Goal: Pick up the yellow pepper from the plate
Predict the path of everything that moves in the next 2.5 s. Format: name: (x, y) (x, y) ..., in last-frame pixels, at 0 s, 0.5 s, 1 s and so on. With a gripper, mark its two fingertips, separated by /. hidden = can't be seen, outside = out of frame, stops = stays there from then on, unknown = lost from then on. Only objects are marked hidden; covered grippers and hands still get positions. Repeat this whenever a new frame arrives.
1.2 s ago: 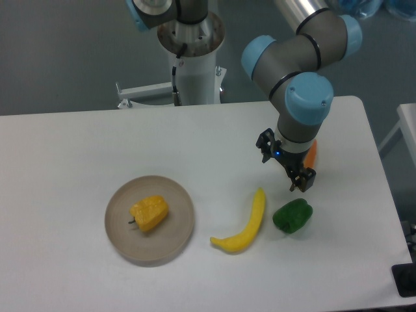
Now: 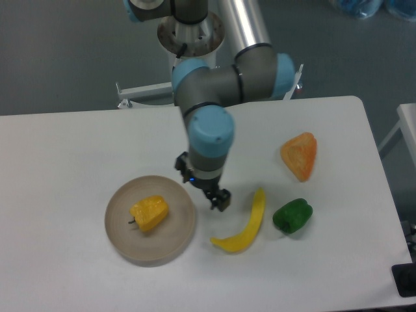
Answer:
yellow bell pepper: (150, 213) (150, 213) (156, 212) (171, 209) (186, 206) (209, 194)
robot gripper: (184, 181)/(214, 208) (153, 189)/(183, 216) (144, 193)/(173, 218) (162, 193)/(188, 215) (179, 192)/(202, 212) (203, 180)/(225, 199)

